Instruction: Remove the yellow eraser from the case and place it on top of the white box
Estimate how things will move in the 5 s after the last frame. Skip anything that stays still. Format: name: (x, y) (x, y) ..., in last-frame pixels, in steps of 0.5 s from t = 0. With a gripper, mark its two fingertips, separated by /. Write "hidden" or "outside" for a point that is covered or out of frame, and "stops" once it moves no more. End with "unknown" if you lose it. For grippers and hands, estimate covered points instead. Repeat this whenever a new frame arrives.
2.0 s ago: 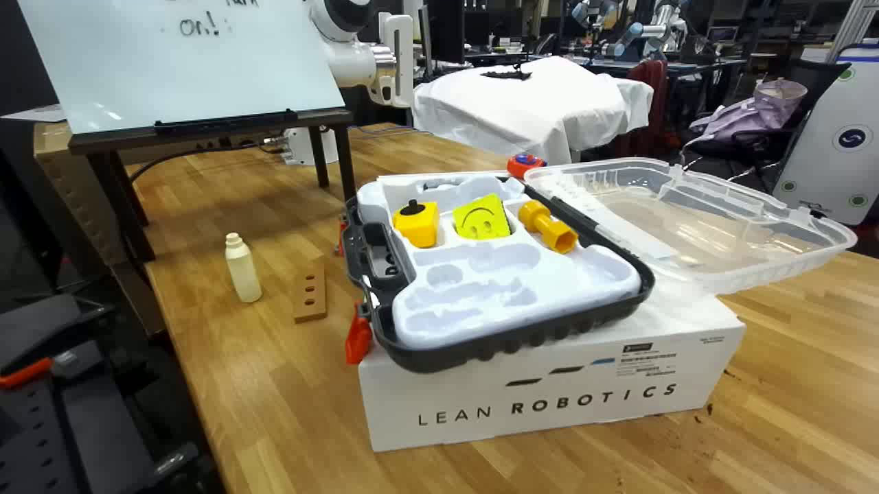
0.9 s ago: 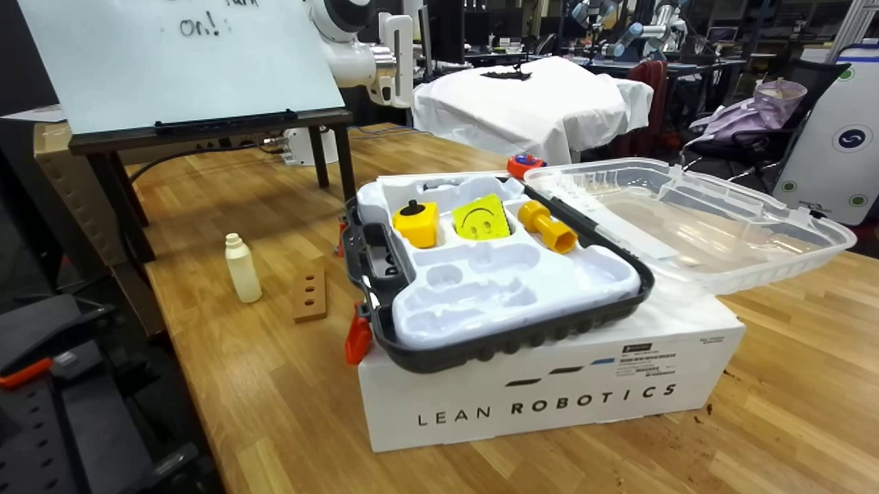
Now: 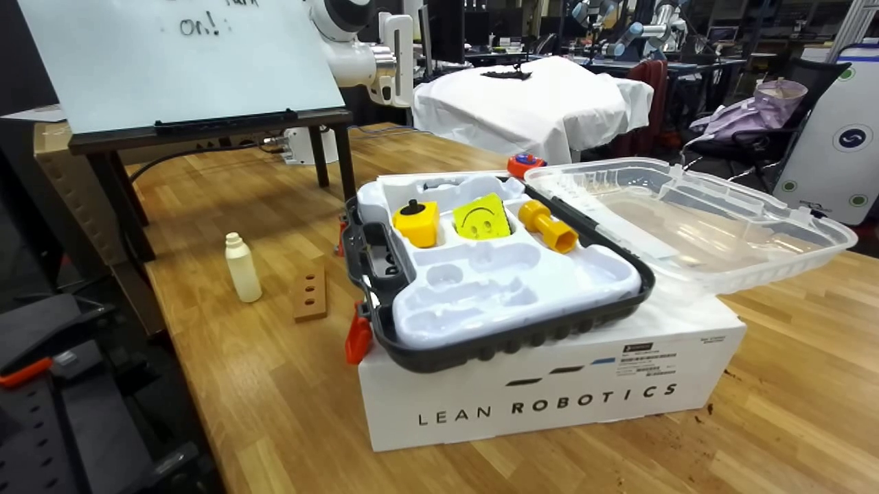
black robot gripper: outside outside outside outside outside outside (349, 51)/(378, 55) (373, 114)/(397, 110) (383, 132)/(406, 125) (392, 143)/(415, 134) (425, 174)/(446, 164)

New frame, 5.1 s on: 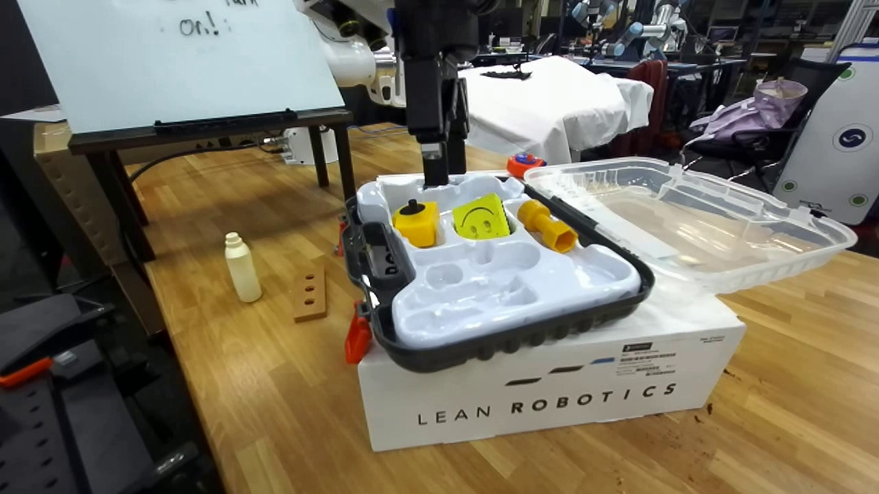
black robot gripper: (435, 184)/(456, 173) (451, 188)/(469, 177) (466, 193)/(482, 182) (467, 198)/(483, 187) (457, 202)/(476, 190) (454, 204)/(474, 192) (454, 208)/(474, 196) (456, 212)/(476, 199) (462, 215)/(481, 201) (468, 218)/(486, 204) (471, 226)/(483, 215)

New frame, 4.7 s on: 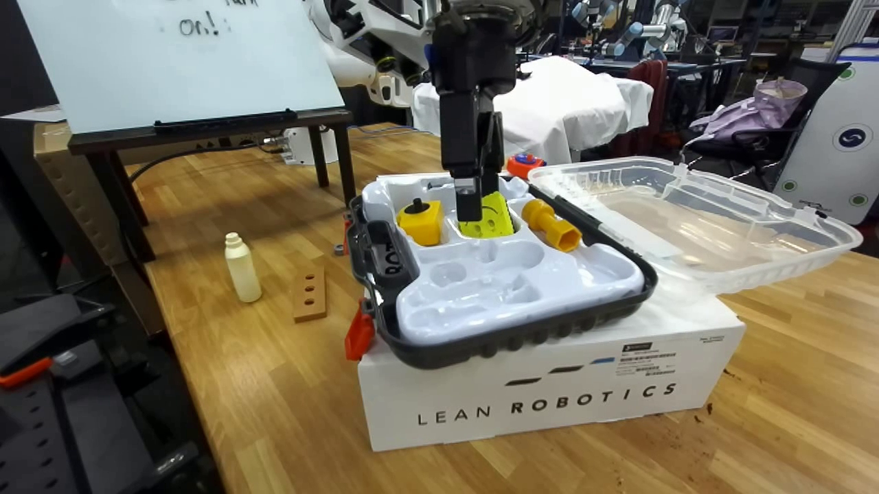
yellow smiley-face eraser: (485, 218) (483, 219) (481, 221) (490, 155) (408, 96) (318, 52) (288, 50) (257, 49) (276, 59) (320, 75) (330, 81)
black robot gripper: (470, 220)/(488, 204) (472, 230)/(480, 220) (471, 233)/(477, 226) (480, 165)/(486, 158) (400, 106)/(407, 100) (313, 63)/(320, 57) (283, 61)/(290, 56) (253, 59)/(260, 54) (273, 67)/(279, 63) (319, 82)/(323, 78) (330, 88)/(332, 84)

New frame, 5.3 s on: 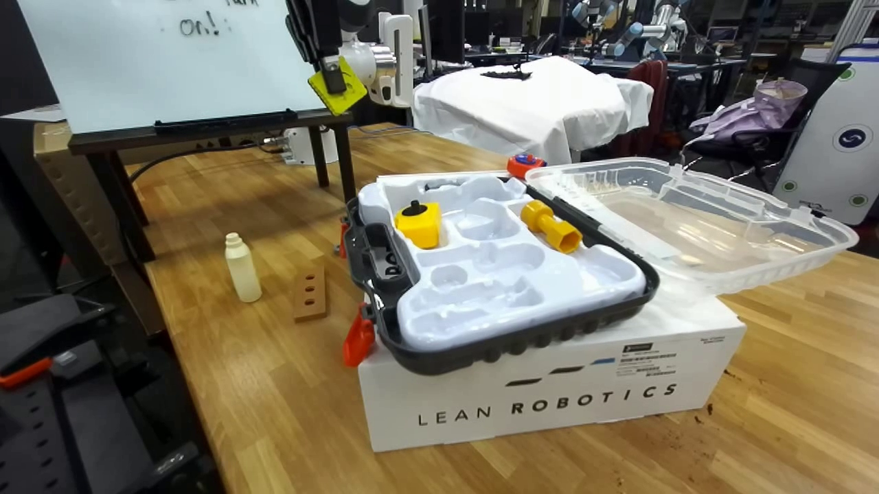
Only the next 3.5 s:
yellow smiley-face eraser: (336, 85) (373, 111) (410, 137) (424, 152) (424, 162) (424, 165) (422, 173) (420, 177)
black robot gripper: (336, 92)/(338, 88) (375, 115)/(372, 114) (413, 139)/(407, 139) (428, 154)/(420, 155) (427, 165)/(419, 165) (428, 157)/(413, 167) (424, 144)/(399, 166) (418, 139)/(389, 163)

